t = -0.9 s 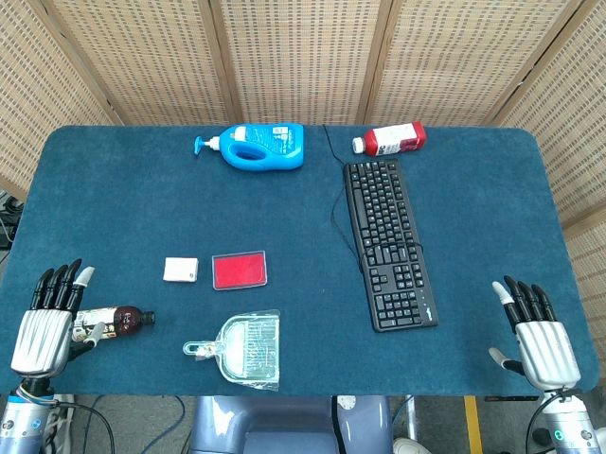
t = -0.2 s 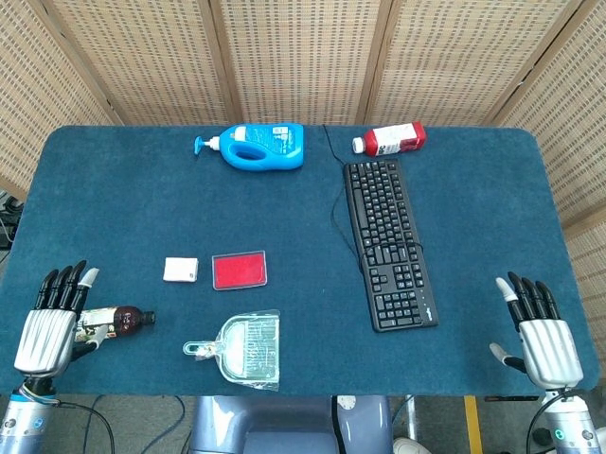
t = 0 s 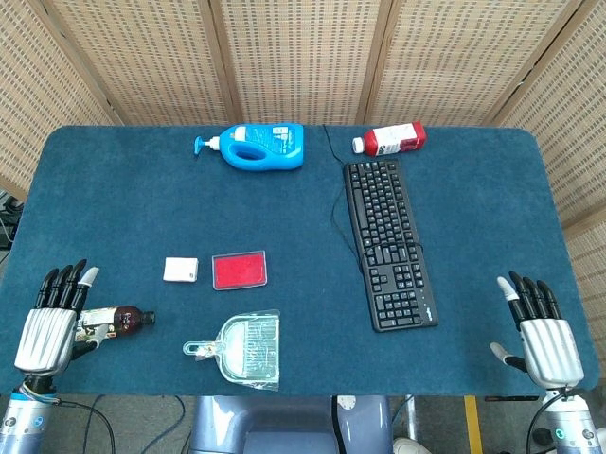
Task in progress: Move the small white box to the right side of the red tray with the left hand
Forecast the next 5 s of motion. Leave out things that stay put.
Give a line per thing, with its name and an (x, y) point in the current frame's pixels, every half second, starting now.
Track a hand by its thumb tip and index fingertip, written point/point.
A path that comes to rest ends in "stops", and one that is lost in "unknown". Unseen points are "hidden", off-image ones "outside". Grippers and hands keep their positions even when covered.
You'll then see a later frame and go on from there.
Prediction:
small white box: (181, 270) (181, 270) (181, 270) (181, 270) (181, 270) (181, 273) (187, 275) (211, 267) (249, 261) (276, 261) (283, 263)
left robot hand: (105, 326)/(97, 269) (116, 313)/(108, 253) (138, 282)/(141, 226) (153, 280)/(159, 234) (166, 281)/(174, 243) (174, 286)/(181, 253) (183, 287)/(188, 258) (206, 279)/(211, 250) (244, 273)/(249, 244) (272, 273)/(276, 244) (280, 276)/(285, 246)
right robot hand: (492, 344)/(499, 278) (493, 344)/(500, 278) (495, 342)/(503, 275) (498, 340)/(507, 273) (499, 339)/(509, 271) (499, 339)/(510, 271) (499, 339)/(511, 271) (501, 337)/(514, 270) (506, 334)/(520, 267) (510, 331)/(527, 263) (511, 330)/(529, 263)

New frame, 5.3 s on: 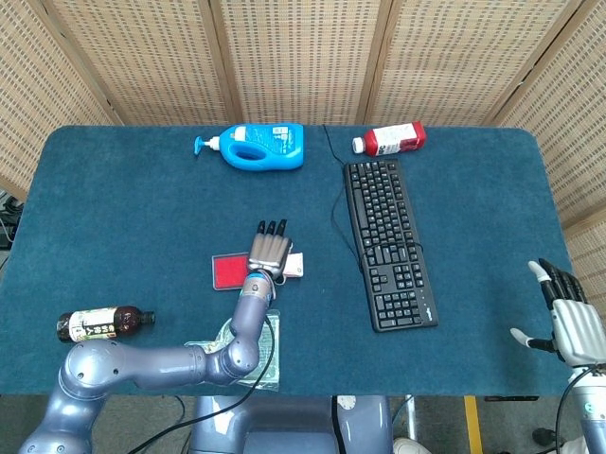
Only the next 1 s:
left robot hand: (284, 277)/(290, 248) (287, 277)/(295, 236) (288, 274)/(298, 221)

